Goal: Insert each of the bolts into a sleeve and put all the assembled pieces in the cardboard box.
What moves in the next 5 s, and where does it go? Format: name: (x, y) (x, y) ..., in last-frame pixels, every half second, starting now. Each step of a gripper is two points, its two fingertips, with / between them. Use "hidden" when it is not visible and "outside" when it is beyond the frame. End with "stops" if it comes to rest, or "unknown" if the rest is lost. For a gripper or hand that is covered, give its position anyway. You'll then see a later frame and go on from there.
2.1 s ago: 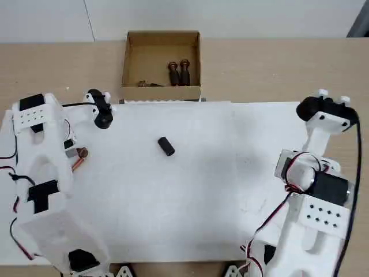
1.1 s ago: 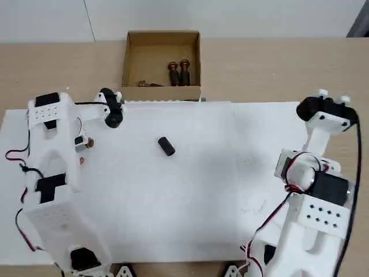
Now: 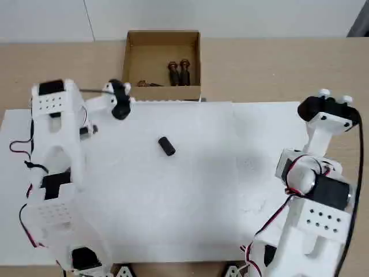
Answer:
copper bolt: (82, 130) (92, 88) (102, 76) (108, 104) (108, 127) (112, 146) (119, 151) (134, 154) (145, 161) (156, 169) (157, 171)
black sleeve: hidden hidden (280, 164) (274, 163) (257, 156) (228, 154) hidden (159, 176) hidden hidden hidden
left gripper: (88, 127)/(89, 134) (95, 84)/(100, 91) (102, 70)/(110, 76) (106, 97)/(115, 101) (103, 119)/(113, 121) (103, 140)/(115, 137) (106, 144)/(118, 139) (120, 146)/(133, 141) (132, 152)/(144, 149) (143, 160)/(155, 159) (142, 162)/(152, 163)
right gripper: (288, 167)/(299, 170) (279, 165)/(291, 167) (272, 165)/(286, 166) (266, 163)/(281, 163) (248, 154)/(264, 153) (211, 153)/(225, 150) (174, 166)/(187, 158) (156, 178)/(168, 168) (152, 180)/(164, 170) stops

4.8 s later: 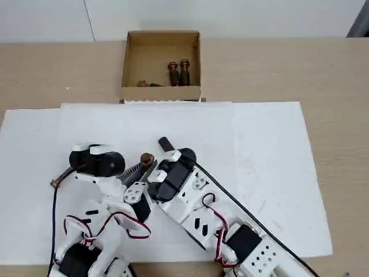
copper bolt: (156, 170) (158, 171) (164, 171) hidden hidden hidden hidden hidden (164, 81) (165, 80) hidden
black sleeve: hidden (159, 174) hidden hidden hidden hidden hidden hidden hidden (168, 82) hidden
left gripper: (144, 162)/(156, 160) (139, 160)/(147, 164) (132, 150)/(140, 151) (103, 153)/(114, 154) (93, 157)/(105, 158) (93, 157)/(104, 158) (93, 158)/(105, 159) (93, 158)/(105, 159) (93, 158)/(105, 159) (92, 158)/(104, 160) (84, 160)/(95, 161)
right gripper: (152, 179)/(164, 170) (154, 179)/(166, 169) (159, 177)/(171, 167) (194, 158)/(207, 151) (203, 121)/(216, 115) (193, 103)/(206, 96) (181, 91)/(194, 82) (168, 80)/(181, 68) (161, 83)/(179, 69) (170, 98)/(186, 88) (171, 127)/(186, 119)

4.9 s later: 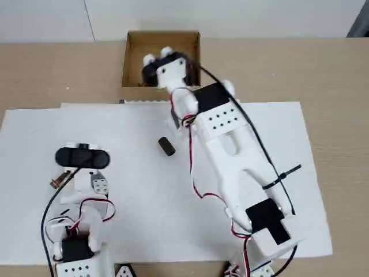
left gripper: (88, 159)/(99, 160) (68, 163)/(81, 164) (68, 163)/(81, 164) (68, 163)/(81, 164) (68, 163)/(81, 164) (68, 163)/(81, 164) (68, 163)/(81, 164) (65, 163)/(79, 164) (60, 160)/(74, 163) (52, 159)/(66, 166) (46, 164)/(58, 176)
right gripper: (173, 122)/(189, 114) (161, 146)/(178, 138) (158, 144)/(175, 136) (155, 146)/(172, 139) (156, 150)/(171, 142) (157, 150)/(170, 143) (159, 149)/(170, 142) (178, 132)/(189, 126) (210, 130)/(222, 127) (255, 151)/(267, 151) (277, 168)/(290, 169)

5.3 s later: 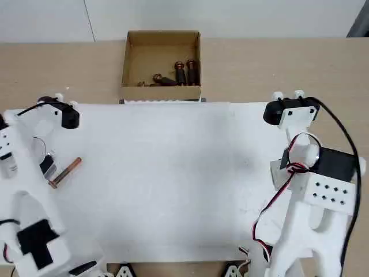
copper bolt: (65, 173) (65, 173) (65, 173) (65, 173) (65, 173) (65, 173) (68, 171) (76, 168) (84, 164) (89, 157) (89, 146)
left gripper: (42, 166)/(52, 177) (45, 170)/(57, 183) (48, 171)/(59, 184) (50, 171)/(61, 184) (53, 171)/(63, 183) (55, 172)/(64, 182) (62, 173)/(68, 179) (71, 171)/(77, 172) (81, 169)/(87, 164) (88, 163)/(92, 155) (89, 150)/(91, 141)

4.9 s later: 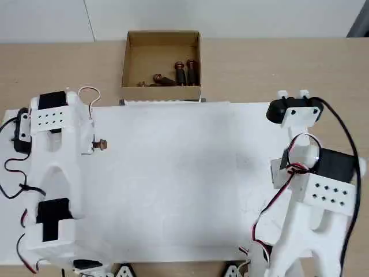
copper bolt: (88, 145) (93, 153) stops
left gripper: (89, 149)/(91, 141) (88, 152)/(91, 137) (82, 149)/(88, 144) (77, 147)/(86, 151) (74, 145)/(84, 158) (79, 146)/(86, 163) (85, 148)/(90, 166) (91, 149)/(96, 168) (97, 150)/(100, 168) (101, 151)/(103, 166) (100, 152)/(103, 168)
right gripper: (281, 173)/(293, 173) (287, 174)/(299, 175) (289, 178)/(301, 179) (291, 182)/(303, 184) (291, 185)/(303, 186) (279, 184)/(291, 183) (272, 182)/(284, 181) stops

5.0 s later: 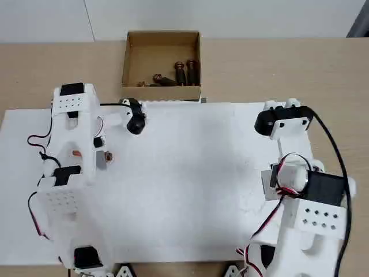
copper bolt: (93, 155) (92, 155) (96, 139) hidden hidden hidden (111, 147) (119, 152) (137, 152) (140, 150) (135, 145)
black sleeve: hidden hidden hidden hidden hidden (289, 156) (231, 149) (185, 158) (170, 163) (165, 167) (162, 169)
left gripper: (100, 152)/(103, 168) (100, 149)/(102, 158) (104, 134)/(106, 141) (105, 128)/(109, 134) (106, 125)/(113, 129) (106, 122)/(116, 125) (103, 140)/(115, 138) (107, 145)/(119, 140) (125, 144)/(137, 139) (127, 142)/(140, 137) (121, 138)/(134, 132)
right gripper: (272, 182)/(284, 181) (272, 182)/(284, 181) (272, 182)/(284, 181) (274, 174)/(287, 173) (277, 163)/(291, 163) (280, 152)/(296, 154) (221, 148)/(238, 145) (177, 164)/(191, 155) (164, 169)/(176, 159) (159, 173)/(171, 162) (157, 175)/(168, 164)

